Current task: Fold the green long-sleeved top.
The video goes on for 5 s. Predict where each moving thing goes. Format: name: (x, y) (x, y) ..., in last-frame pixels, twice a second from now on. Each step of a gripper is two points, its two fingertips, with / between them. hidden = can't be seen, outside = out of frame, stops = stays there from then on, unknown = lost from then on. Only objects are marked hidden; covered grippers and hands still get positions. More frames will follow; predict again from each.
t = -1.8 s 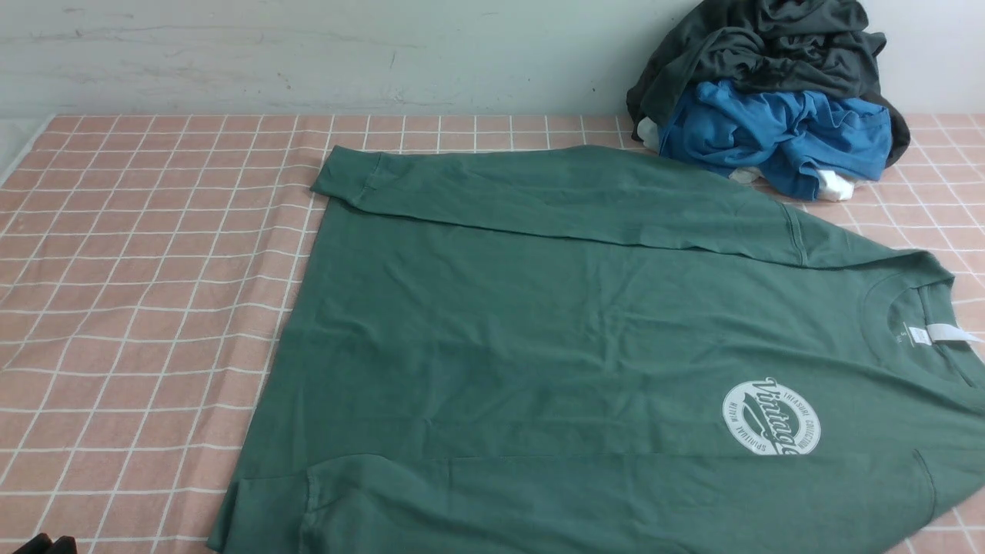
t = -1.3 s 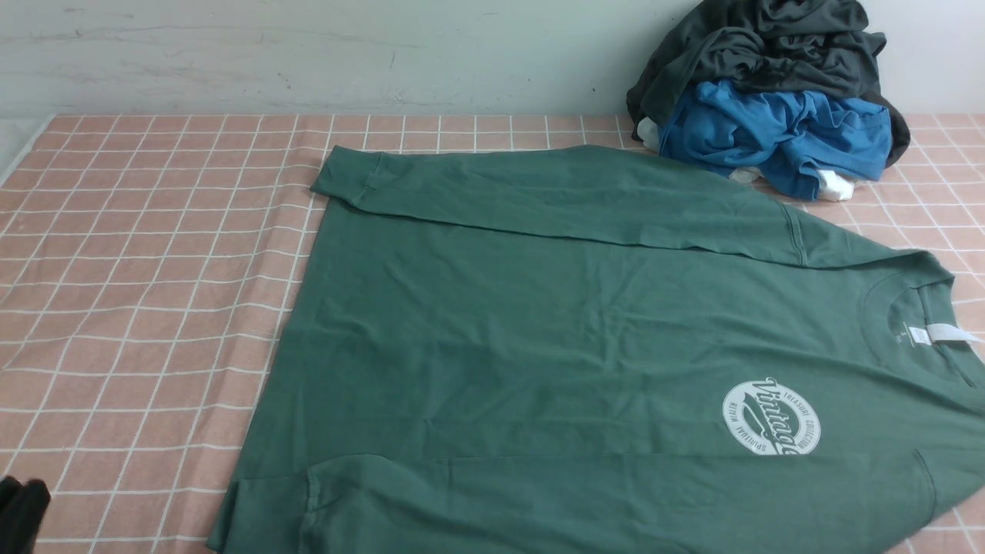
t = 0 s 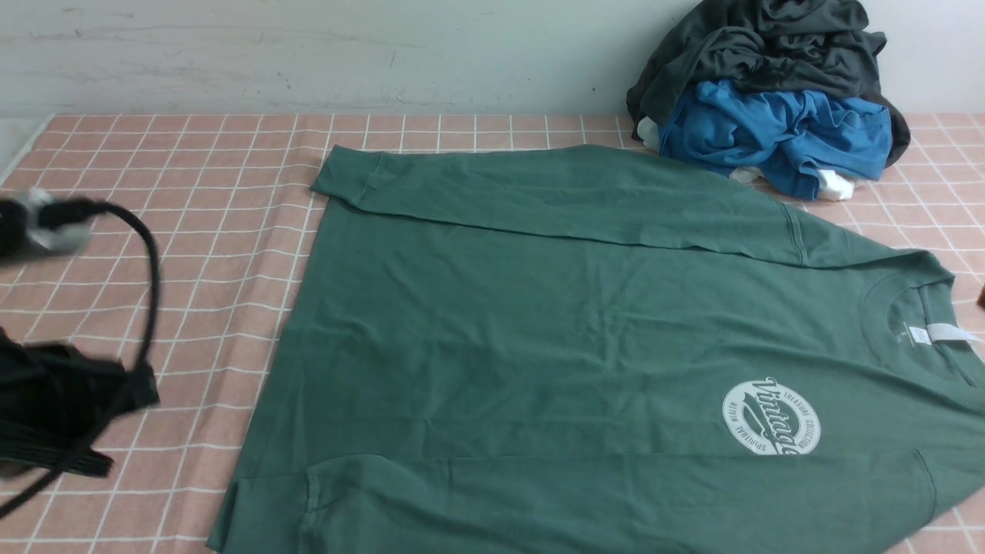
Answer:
green long-sleeved top: (593, 369) (593, 369) (593, 369) (593, 369) (593, 369) (573, 354) stops
robot's left gripper: (109, 353)/(109, 353) (202, 526)/(225, 525) (217, 486)/(252, 486) (256, 523)/(284, 526) (265, 485)/(265, 485) (275, 232)/(275, 232) (308, 202)/(344, 210) (304, 180)/(343, 180) (301, 145)/(301, 145) (297, 128)/(314, 131) (317, 170)/(339, 175)
robot's right gripper: outside (944, 451)/(944, 451) (836, 392)/(836, 392) (834, 392)/(834, 392) (834, 392)/(834, 392) (836, 391)/(836, 391) (835, 390)/(835, 390) (832, 385)/(832, 385) stops

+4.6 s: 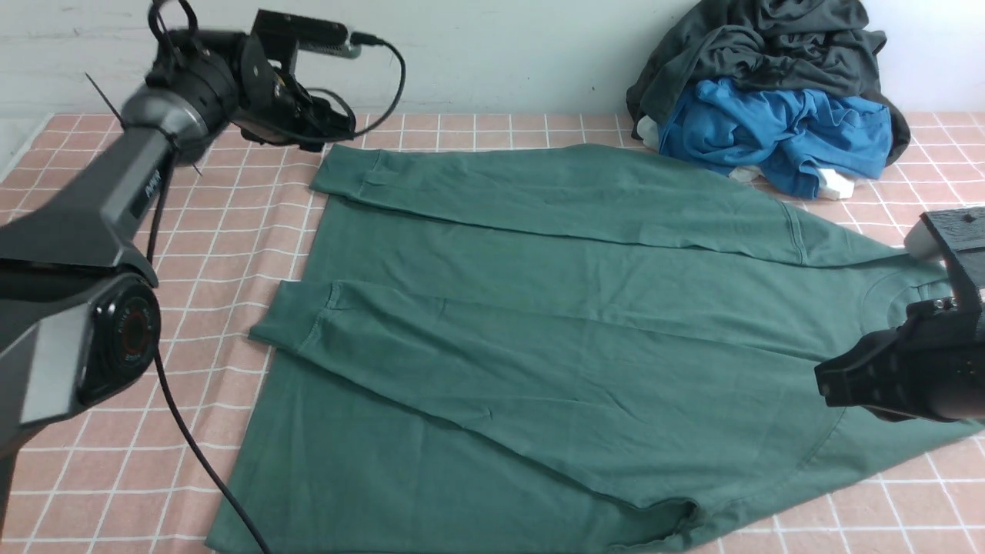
green long-sleeved top: (573, 354) (573, 354) (571, 358) (569, 362) (569, 365) (569, 365) (572, 362) (580, 348) (571, 334) (561, 319) (556, 303)
robot's left gripper: (297, 131)/(328, 137) (323, 173)/(331, 174) (295, 137)/(295, 137) (257, 265)/(257, 265) (224, 323)/(257, 334) (247, 534)/outside (247, 530)/(249, 547) (215, 475)/(215, 475) (167, 469)/(167, 469) (172, 472)/(173, 472) (191, 281)/(192, 282)
robot's right gripper: (826, 382)/(826, 382) (826, 381)/(826, 381) (827, 374)/(828, 374) (824, 377)/(824, 377) (797, 388)/(797, 388) (770, 389)/(771, 389) (764, 391)/(765, 391) (799, 397)/(799, 396) (851, 525)/(854, 471) (849, 491)/(848, 476) (850, 299)/(851, 297)

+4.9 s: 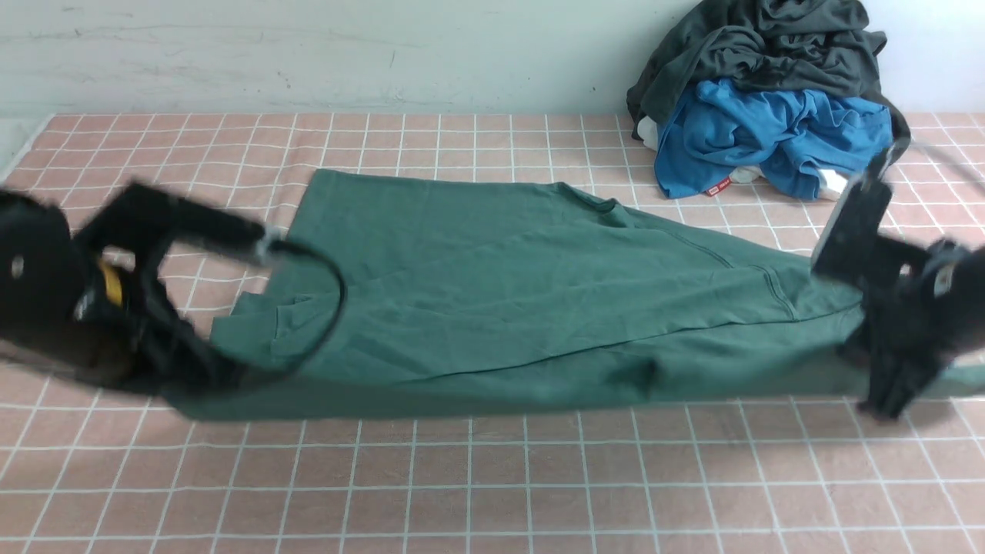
green long-sleeved top: (554, 308) (566, 282) (571, 266) (568, 264) (566, 263) (566, 263) (565, 263) (558, 267) (549, 271) (540, 276) (539, 274)
robot's left gripper: (175, 377)/(176, 377) (295, 126)/(296, 126) (283, 151)/(323, 156) (308, 171)/(327, 177) (325, 143)/(325, 143) (253, 36)/(253, 36) (134, 252)/(134, 252) (16, 470)/(16, 470) (51, 425)/(51, 425) (50, 432)/(50, 432) (57, 437)/(57, 437)
robot's right gripper: (855, 367)/(855, 366) (781, 231)/(781, 230) (790, 195)/(820, 191) (600, 278)/(600, 278) (692, 181)/(702, 178) (913, 307)/(976, 313) (889, 320)/(912, 325) outside (620, 85)/(625, 83) (403, 242)/(420, 235) (437, 194)/(465, 178)

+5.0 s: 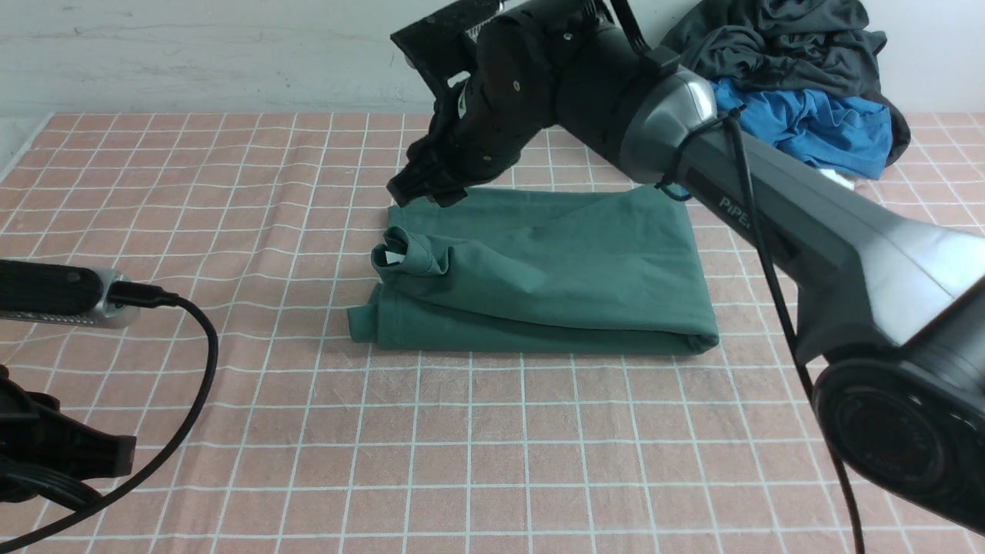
robot's left gripper: (55, 436)/(56, 436) (70, 433)/(71, 433) (24, 375)/(25, 375) outside outside outside outside outside outside outside (28, 522)/(28, 522)
robot's right gripper: (430, 189)/(460, 171) (356, 279)/(356, 279) (458, 174)/(458, 174) outside outside (928, 469)/(928, 469) outside outside outside stops

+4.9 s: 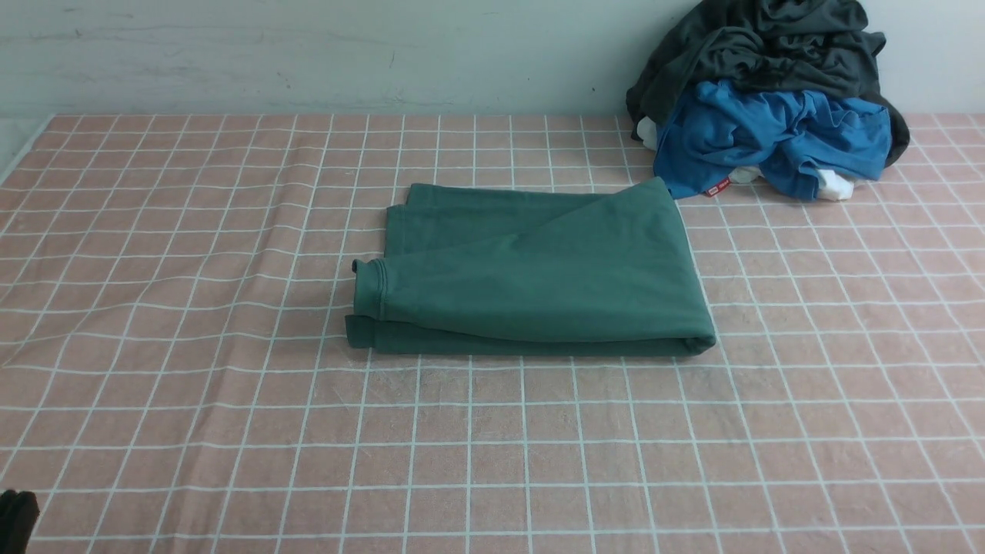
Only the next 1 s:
robot's left gripper: (20, 507)/(20, 508) outside outside

